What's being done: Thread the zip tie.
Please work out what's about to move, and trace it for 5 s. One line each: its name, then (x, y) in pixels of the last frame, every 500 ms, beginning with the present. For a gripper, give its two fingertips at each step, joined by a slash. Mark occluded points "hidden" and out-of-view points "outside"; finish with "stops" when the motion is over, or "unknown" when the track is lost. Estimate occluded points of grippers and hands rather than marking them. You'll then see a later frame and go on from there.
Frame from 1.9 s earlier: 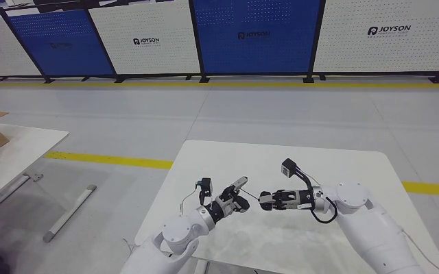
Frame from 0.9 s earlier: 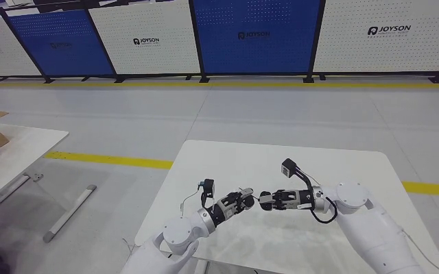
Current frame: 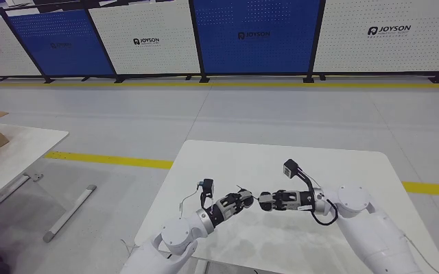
black zip tie: (249, 194) (238, 182) (237, 183) (237, 187) (237, 191) (228, 181) (224, 177) (229, 181) (235, 191) (238, 193) (234, 184)
robot's left gripper: (251, 191)/(251, 191) (240, 180)/(240, 179) (239, 180)/(239, 180) (238, 192)/(238, 192) (239, 189)/(239, 189) (227, 176)/(227, 176) (229, 175)/(229, 175) (229, 176)/(228, 176) (240, 194)/(241, 194) (241, 195)/(241, 194) (231, 178)/(231, 178)
robot's right gripper: (258, 199)/(258, 200) (277, 193)/(274, 204) (281, 195)/(278, 205) stops

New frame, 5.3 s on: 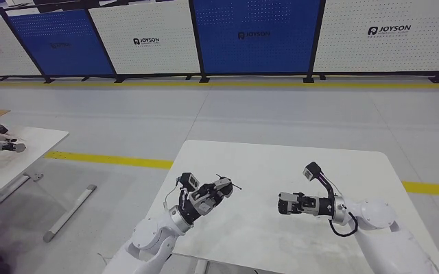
black zip tie: (229, 182) (237, 191) (237, 192) (238, 194) (236, 192) (233, 191) (235, 193) (249, 205) (247, 196) (246, 190) (246, 190)
robot's left gripper: (230, 178)/(230, 178) (238, 188)/(238, 188) (238, 190)/(238, 189) (239, 194)/(239, 194) (240, 187)/(239, 187) (238, 189)/(238, 189) (235, 187)/(235, 186) (252, 203)/(252, 203) (250, 194)/(250, 194) (247, 187)/(247, 187) (247, 187)/(247, 187)

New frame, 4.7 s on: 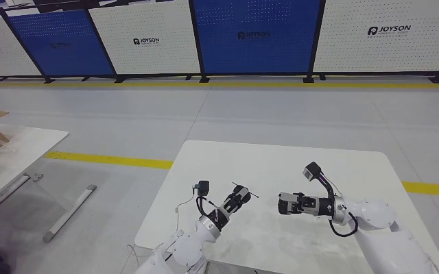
robot's right gripper: (281, 195)/(278, 205) (281, 192)/(281, 201) (290, 194)/(299, 205) (298, 195)/(312, 204) (313, 195)/(337, 208) (319, 193)/(345, 208) (320, 189)/(349, 209) (317, 199)/(349, 203) (317, 200)/(350, 206) (316, 202)/(350, 207) (318, 200)/(345, 207)

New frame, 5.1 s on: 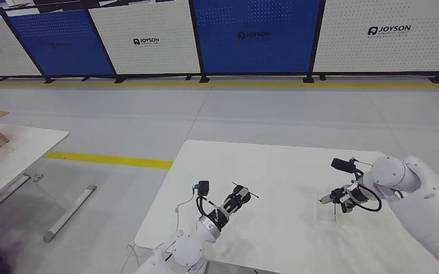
robot's right gripper: (320, 201)/(343, 207) (320, 199)/(343, 207) (320, 200)/(342, 207) (320, 201)/(340, 207) (319, 202)/(340, 208) (322, 206)/(339, 211) (323, 206)/(342, 212) (325, 206)/(341, 211) (328, 207)/(339, 211) (333, 209)/(334, 210) (331, 208)/(331, 209)

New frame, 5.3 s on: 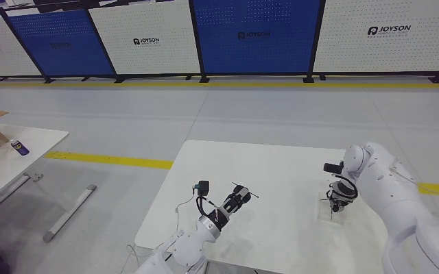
robot's right gripper: (331, 208)/(331, 208) (331, 207)/(331, 207) (330, 205)/(331, 205) (329, 206)/(329, 206) (329, 208)/(329, 208) (329, 208)/(330, 208) (326, 208)/(334, 210) (326, 208)/(337, 210) (321, 201)/(338, 205) (319, 201)/(340, 201) (315, 204)/(343, 200)

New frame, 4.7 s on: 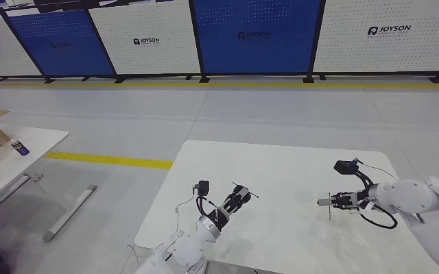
robot's right gripper: (318, 203)/(346, 202) (317, 207)/(337, 197) (312, 204)/(332, 198) (312, 193)/(342, 203) (312, 196)/(346, 203) (311, 198)/(347, 199) (315, 200)/(348, 202) (325, 205)/(344, 207) (324, 203)/(338, 205) (329, 204)/(329, 204) (330, 203)/(330, 203)

